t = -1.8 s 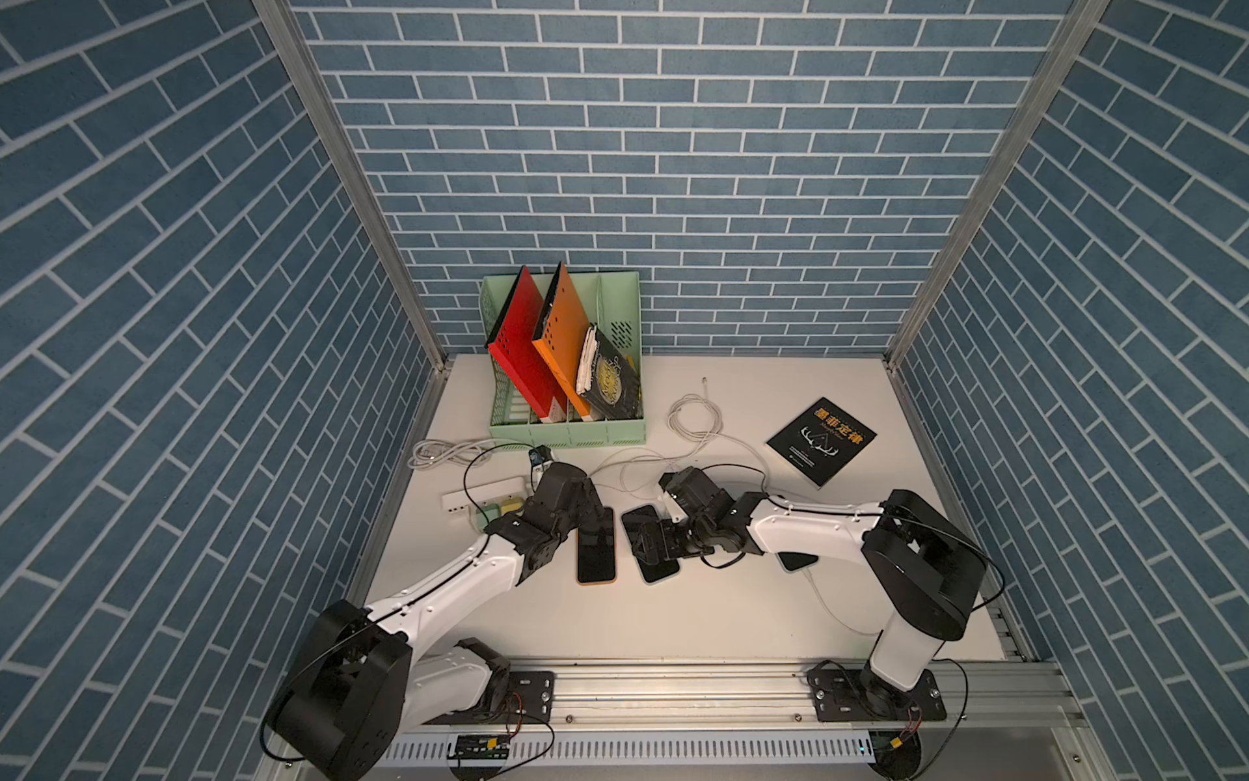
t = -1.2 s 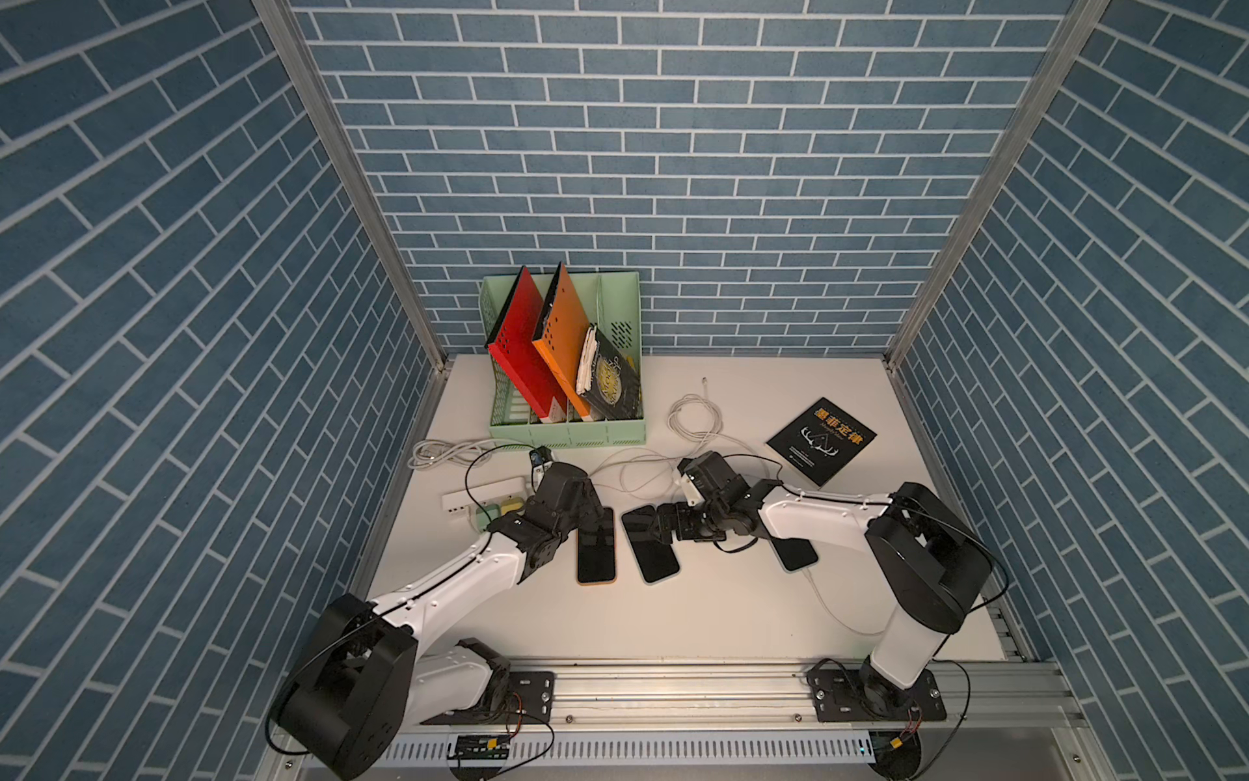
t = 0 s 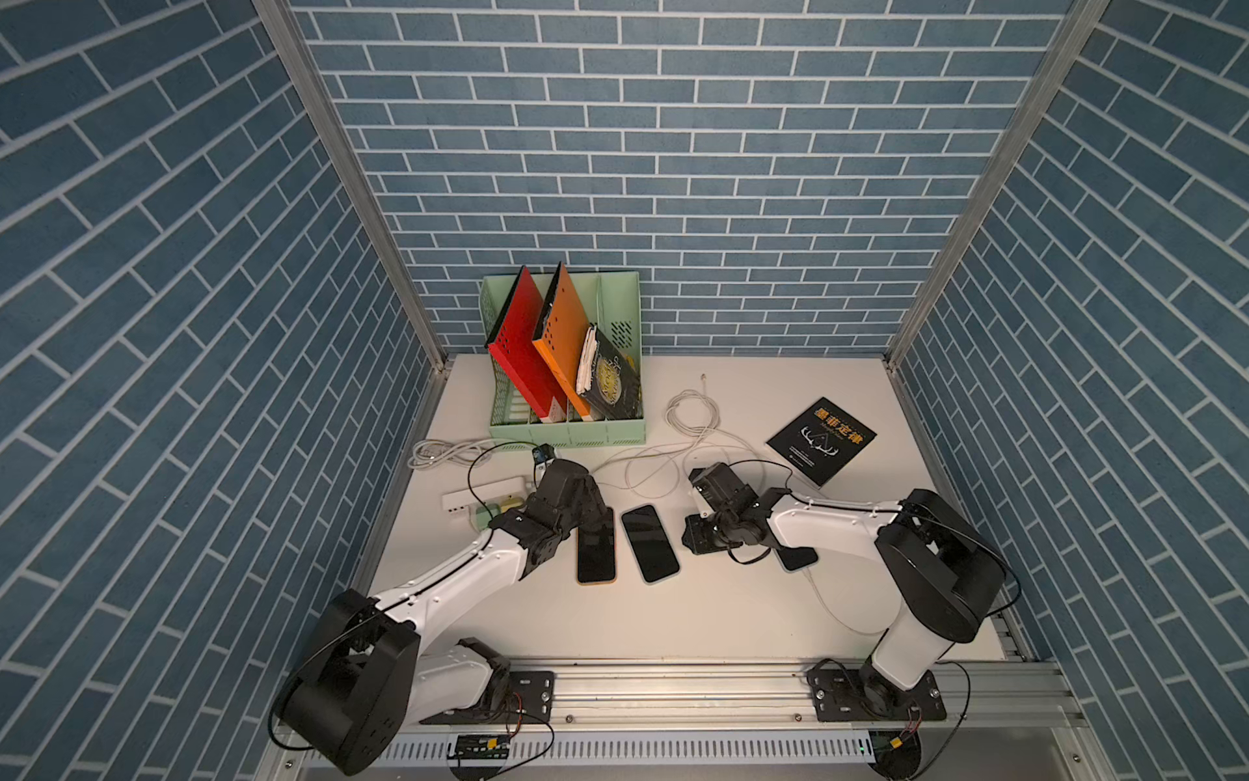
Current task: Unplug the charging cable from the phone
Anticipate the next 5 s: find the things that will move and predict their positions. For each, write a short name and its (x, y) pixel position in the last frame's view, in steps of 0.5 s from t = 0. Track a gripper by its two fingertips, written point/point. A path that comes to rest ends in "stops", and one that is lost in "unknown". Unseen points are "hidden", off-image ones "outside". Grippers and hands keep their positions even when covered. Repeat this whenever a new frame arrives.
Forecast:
black phone with light green case: (786, 533) (786, 533) (786, 533) (786, 533) (784, 533) (773, 535) (755, 541) stops
robot's left gripper: (566, 502)/(597, 489) (565, 502)/(597, 489) (570, 500)/(601, 488) (601, 489)/(632, 480) stops
robot's right gripper: (682, 543)/(692, 541) (666, 570)/(677, 566) (702, 513)/(748, 507) (787, 517)/(834, 531) (778, 514)/(818, 532) (749, 511)/(786, 524) (729, 509)/(767, 520) (737, 522)/(780, 515) (732, 552)/(773, 534) stops

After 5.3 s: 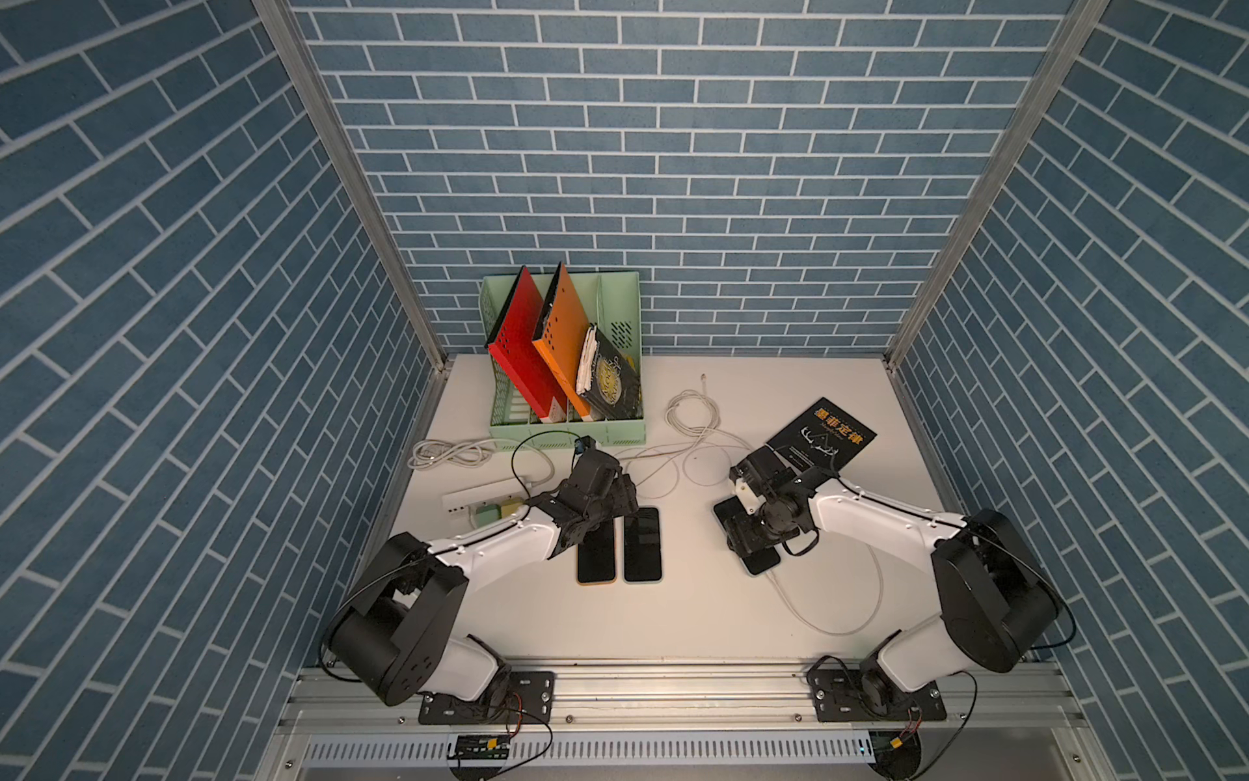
black phone with light green case: (746, 535) (761, 467) (763, 435) (766, 432) (767, 425) (769, 422) (769, 422) (769, 423) (777, 418) (791, 408) (800, 412)
white charging cable: (757, 519) (747, 504) (738, 494) (736, 492) (733, 490) stops
robot's left gripper: (604, 497)/(635, 488) (628, 473)/(657, 466) (678, 475)/(703, 475) (722, 484)/(741, 487) (741, 483)/(755, 486) (749, 482)/(754, 483) (747, 480)/(753, 482) (748, 480)/(752, 480) (750, 479)/(751, 479) (749, 477)/(750, 478) (749, 461)/(751, 461)
robot's right gripper: (732, 545)/(764, 533) (743, 471)/(778, 472) (745, 435)/(778, 444) (749, 432)/(780, 446) (750, 422)/(779, 438) (751, 418)/(778, 435) (750, 418)/(778, 434) (751, 419)/(777, 436) (751, 417)/(778, 435) (765, 407)/(790, 427) (784, 405)/(807, 427)

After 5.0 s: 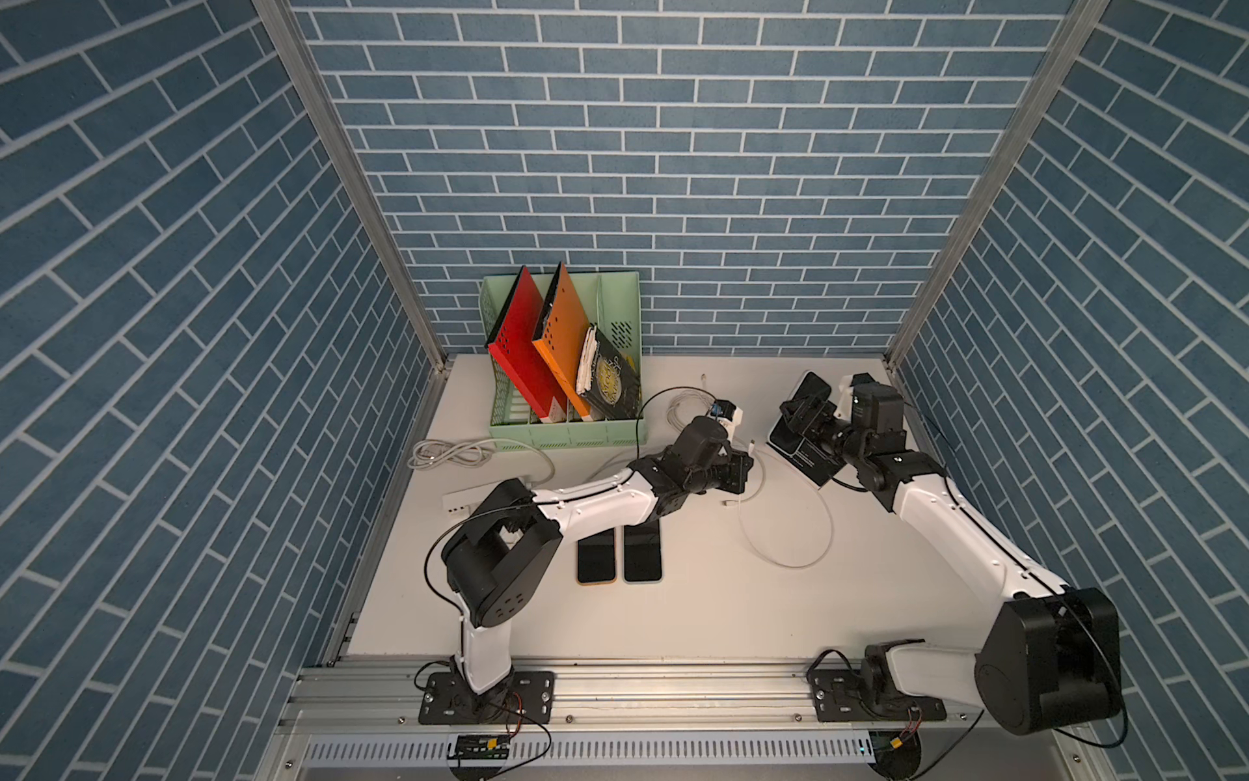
black phone with light green case: (800, 412) (814, 461) (821, 492) (799, 505) (735, 522) (706, 533) (699, 533) stops
white charging cable: (730, 484) (705, 468) (694, 461) stops
robot's left gripper: (749, 461)/(751, 461) (736, 371)/(737, 371) (701, 362)/(714, 362) (691, 356)/(722, 357) (643, 415)/(677, 414) (597, 457)/(632, 452) (590, 467)/(624, 461) (586, 471)/(620, 465) (583, 463)/(620, 456) (527, 430)/(579, 420) (465, 463)/(515, 451)
robot's right gripper: (784, 405)/(807, 426) (802, 455)/(828, 476) (803, 492)/(831, 513) (795, 500)/(825, 519) (714, 527)/(746, 531) (683, 539)/(718, 542) (679, 537)/(715, 542) (668, 537)/(713, 543) (672, 515)/(717, 522) (747, 429)/(794, 439) (811, 436)/(862, 448)

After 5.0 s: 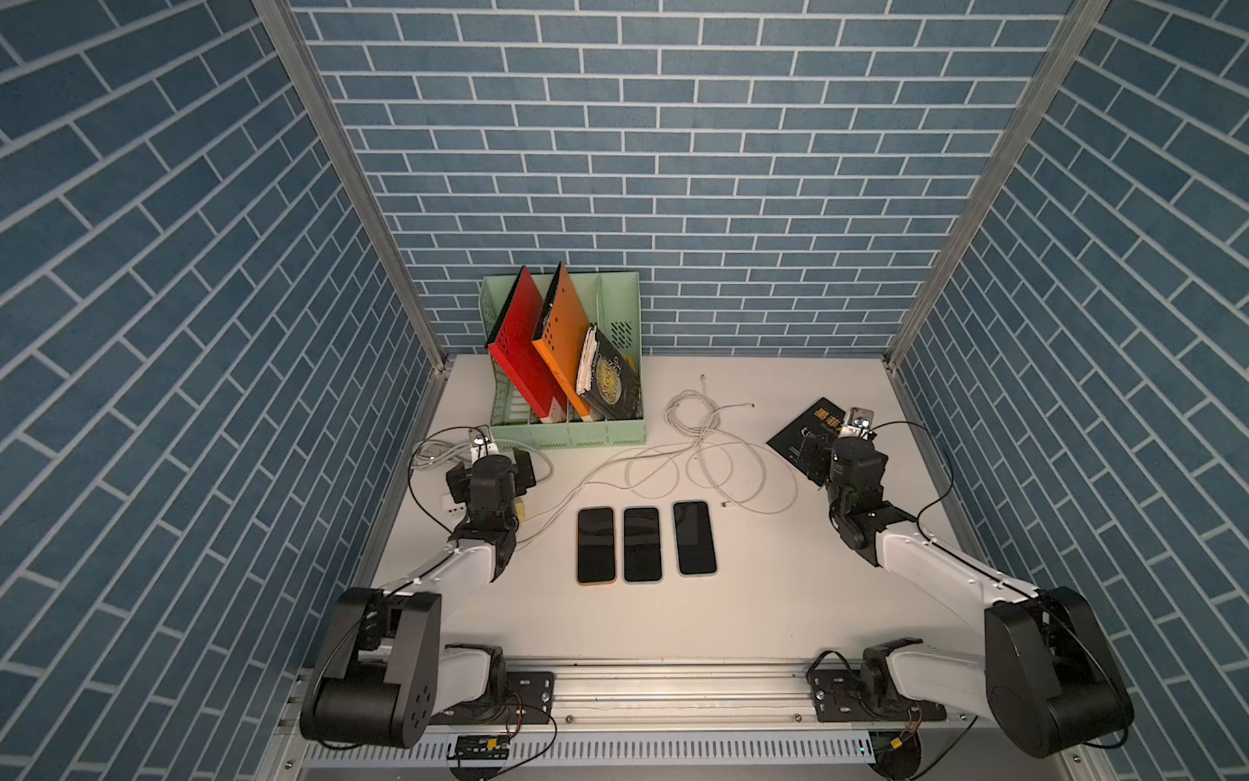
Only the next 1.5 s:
robot's right gripper: (811, 436)/(862, 448) (858, 459)/(911, 477) (834, 469)/(885, 477) (832, 458)/(883, 464)

